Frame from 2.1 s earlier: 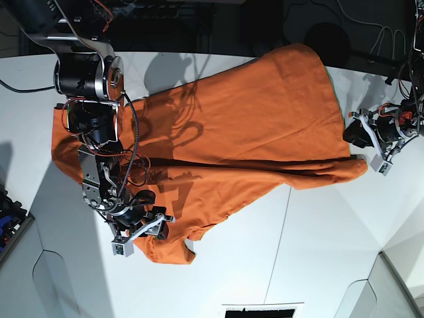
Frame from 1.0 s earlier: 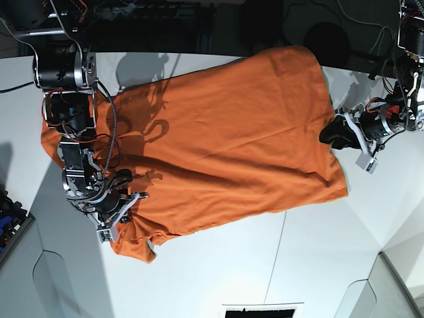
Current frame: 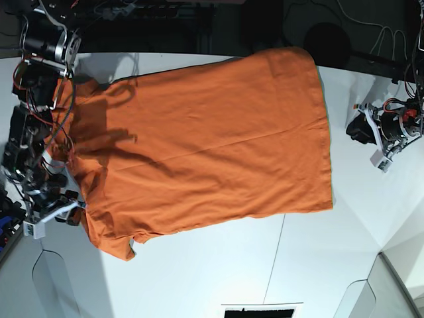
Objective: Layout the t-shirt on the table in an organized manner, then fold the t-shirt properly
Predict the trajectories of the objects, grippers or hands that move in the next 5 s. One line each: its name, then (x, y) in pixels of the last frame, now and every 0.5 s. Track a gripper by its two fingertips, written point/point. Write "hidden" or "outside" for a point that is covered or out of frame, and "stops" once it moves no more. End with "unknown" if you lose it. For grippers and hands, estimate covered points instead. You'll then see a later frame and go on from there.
orange t-shirt: (201, 148) (199, 148) (198, 148) (190, 146) (178, 140) stops
robot's left gripper: (350, 128)/(341, 120) (340, 128)/(334, 122) (319, 128)/(315, 123) (323, 141)/(317, 137) (342, 157)/(336, 154) (310, 158)/(304, 154) (304, 154)/(298, 151) (298, 157)/(292, 153) (324, 193)/(318, 189) (277, 156)/(272, 151) (297, 152)/(292, 149)
robot's right gripper: (71, 226)/(62, 223) (53, 154)/(53, 154) (54, 144)/(53, 144) (50, 125)/(49, 125) (28, 113)/(28, 113) (25, 143)/(25, 143) (42, 134)/(42, 134) (42, 134)/(42, 134) (42, 134)/(42, 134) (42, 134)/(42, 134) (35, 133)/(35, 133)

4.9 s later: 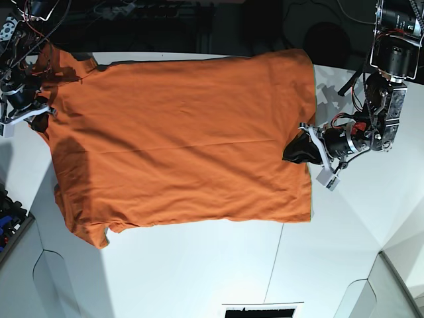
orange t-shirt: (179, 140) (191, 142) (197, 143) stops
robot's left gripper: (291, 151)/(286, 148) (316, 154)/(311, 151) (335, 174)/(324, 163) (354, 156)/(343, 146) (384, 118)/(374, 111) (384, 82)/(371, 77) (379, 81)/(365, 76) (364, 87)/(349, 79) (362, 86)/(346, 78) (356, 76)/(341, 68) (352, 72)/(337, 62)
robot's right gripper: (38, 133)/(38, 133) (26, 133)/(26, 133) (6, 149)/(6, 149) (19, 99)/(19, 99) (38, 86)/(29, 84) (63, 82)/(54, 80) (52, 84)/(43, 82) (43, 84)/(27, 80) (62, 84)/(46, 81) (86, 83)/(71, 81) (86, 84)/(70, 81)

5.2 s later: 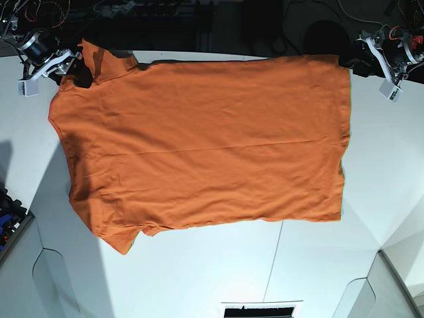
orange t-shirt: (197, 143) (197, 143) (196, 143) (193, 148) (190, 166) (193, 175) (196, 178) stops
robot's left gripper: (352, 72)/(337, 62) (330, 69)/(315, 57) (326, 70)/(325, 69) (347, 95)/(346, 94) (351, 127)/(349, 126) (343, 135)/(342, 134) (354, 150)/(353, 150) (361, 153)/(348, 145) (356, 152)/(343, 146) (357, 151)/(345, 145) (349, 137)/(335, 132)
robot's right gripper: (86, 84)/(70, 81) (86, 84)/(70, 81) (79, 80)/(78, 80) (58, 91)/(58, 91) (49, 136)/(48, 136) (54, 154)/(53, 154) (69, 168)/(68, 168) (81, 169)/(69, 165) (53, 151)/(41, 146) (45, 137)/(37, 128) (72, 152)/(60, 144)

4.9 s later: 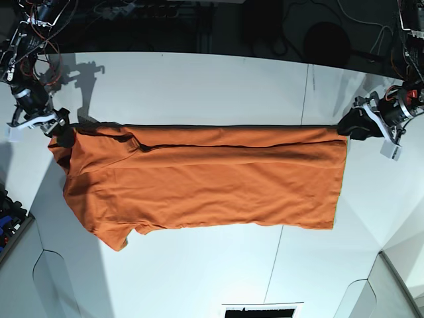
orange t-shirt: (197, 179) (197, 179) (197, 179) (197, 179) (195, 173) (186, 151) (185, 138) stops
robot's left gripper: (351, 139)/(336, 134) (354, 141)/(338, 136) (345, 143)/(330, 139) (330, 145)/(327, 143) (326, 136)/(324, 135) (318, 114)/(316, 113) (325, 109)/(320, 104) (351, 125)/(338, 117) (354, 148)/(341, 139) (351, 169)/(332, 157) (353, 191)/(337, 188)
robot's right gripper: (67, 149)/(56, 140) (74, 156)/(62, 148) (74, 156)/(62, 147) (74, 154)/(64, 148) (66, 143)/(66, 142) (56, 110)/(55, 110) (54, 97)/(53, 97) (26, 106)/(14, 99) (14, 168)/outside (68, 192)/(53, 186) (71, 185)/(57, 179)

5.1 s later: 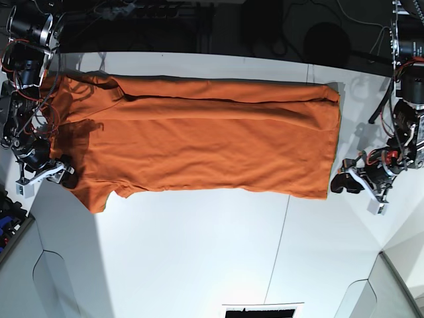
orange t-shirt: (185, 137) (185, 137) (186, 137) (185, 134) (178, 116) (174, 107) (173, 106) (173, 106) (174, 105) (179, 102) (182, 100)
robot's left gripper: (345, 193)/(328, 191) (323, 193)/(307, 190) (312, 185)/(311, 185) (326, 179)/(325, 178) (335, 145)/(334, 144) (327, 117)/(318, 107) (325, 120)/(315, 110) stops
robot's right gripper: (72, 186)/(58, 179) (76, 188)/(62, 182) (73, 185)/(72, 185) (70, 182)/(70, 182) (50, 157)/(50, 157) (55, 141)/(43, 140) (29, 179)/(14, 174) (88, 163)/(70, 164) (89, 166)/(89, 166) (65, 142)/(64, 143) (73, 106)/(56, 108)

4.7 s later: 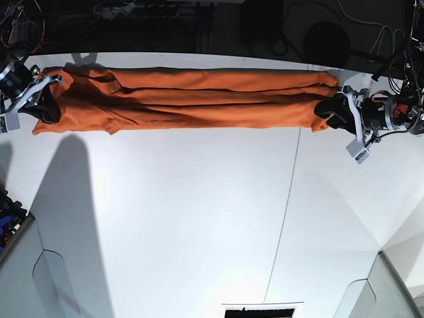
orange t-shirt: (182, 100) (182, 100) (183, 99) (183, 99) (182, 98) (187, 103) (195, 110) (201, 116) (201, 116) (200, 116) (197, 115)
robot's left gripper: (322, 121)/(312, 110) (323, 121)/(313, 111) (341, 142)/(331, 132) (351, 127)/(338, 119) (331, 108)/(318, 102) (321, 98)/(316, 95) (326, 121)/(324, 120) (349, 148)/(347, 147) (363, 144)/(344, 134) (346, 136)/(330, 132) (330, 131)/(329, 131)
robot's right gripper: (55, 126)/(54, 126) (66, 115)/(49, 116) (61, 127)/(61, 127) (70, 103)/(70, 103) (70, 106)/(70, 106) (69, 111)/(69, 111) (70, 113)/(70, 113) (72, 116)/(72, 116) stops

